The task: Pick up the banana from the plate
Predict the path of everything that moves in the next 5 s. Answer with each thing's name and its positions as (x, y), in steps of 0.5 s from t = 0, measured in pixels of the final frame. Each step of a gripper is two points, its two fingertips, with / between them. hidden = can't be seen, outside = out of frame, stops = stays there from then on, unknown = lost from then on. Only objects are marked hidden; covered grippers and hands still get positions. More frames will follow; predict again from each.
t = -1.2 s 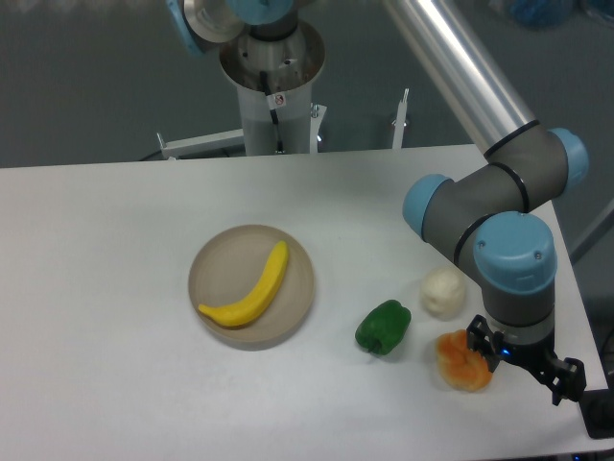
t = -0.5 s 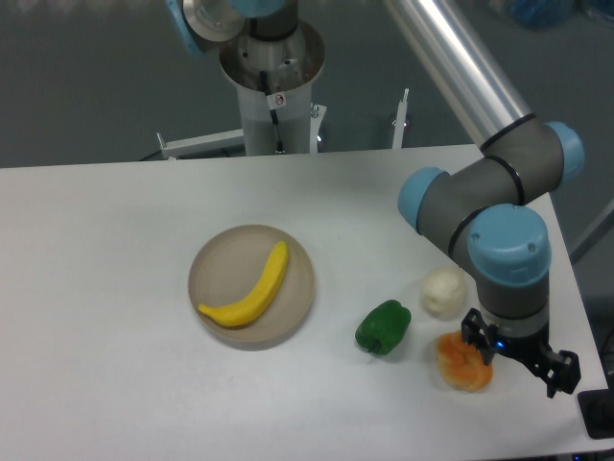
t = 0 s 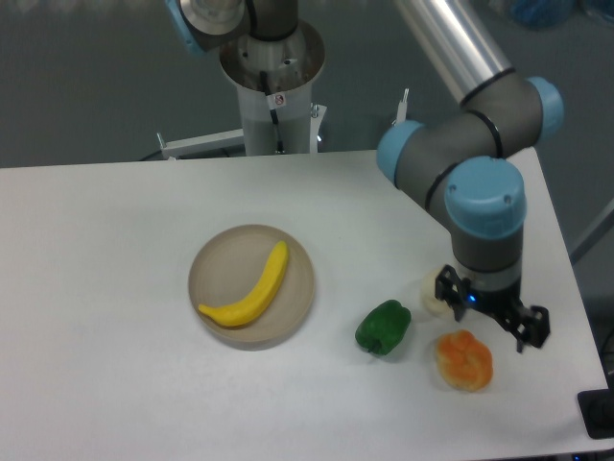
yellow banana: (254, 293) (254, 293) (254, 293) (254, 293) (254, 293) (254, 293) (252, 291) (259, 291) (292, 292) (351, 287) (377, 285)
gripper: (519, 346)/(462, 318) (471, 298)/(417, 273) (398, 277)/(348, 257) (338, 284)/(290, 265) (300, 291)/(255, 272) (289, 292)/(246, 272) (276, 289)/(258, 281) (273, 288)/(263, 283) (311, 292)/(299, 287) (383, 285)/(370, 280) (407, 286)/(394, 280)

